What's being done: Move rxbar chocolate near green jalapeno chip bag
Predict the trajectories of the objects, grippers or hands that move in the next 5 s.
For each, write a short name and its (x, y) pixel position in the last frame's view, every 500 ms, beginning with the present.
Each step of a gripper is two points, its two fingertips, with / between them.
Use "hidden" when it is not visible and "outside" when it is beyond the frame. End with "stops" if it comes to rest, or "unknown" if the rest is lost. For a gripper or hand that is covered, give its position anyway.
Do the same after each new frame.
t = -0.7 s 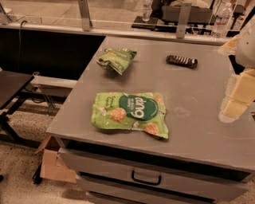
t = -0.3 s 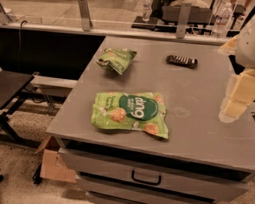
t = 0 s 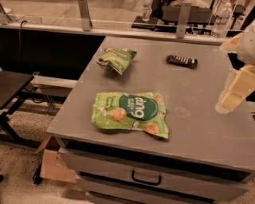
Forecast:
black rxbar chocolate bar: (182, 61) (182, 61) (182, 61) (182, 61) (182, 61) (182, 61) (182, 61) (182, 61) (182, 61) (180, 61) (175, 62)
white gripper with yellow fingers: (220, 110)/(221, 48) (223, 95)/(243, 49) (223, 87)/(251, 51) (218, 82)/(247, 51) (206, 77)/(234, 52) (197, 75)/(223, 52) (191, 73)/(214, 53) (187, 70)/(207, 53) (183, 68)/(200, 54) (184, 65)/(194, 56) (180, 65)/(186, 57)

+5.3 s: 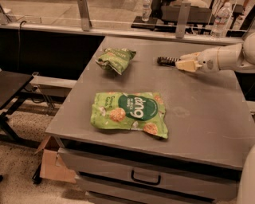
black rxbar chocolate bar: (173, 62) (172, 62) (171, 63) (171, 63) (163, 58) (149, 49) (139, 51) (137, 55) (133, 60) (133, 63) (133, 66)
white gripper with yellow fingers: (177, 65)/(181, 58) (177, 65)/(181, 58) (176, 65)/(180, 58) (176, 65)/(180, 58) (169, 59)/(172, 53) (156, 51)/(158, 43) (146, 52)/(148, 44) (143, 56)/(145, 48) (140, 61)/(141, 53) (143, 62)/(146, 52) (154, 56)/(162, 40)

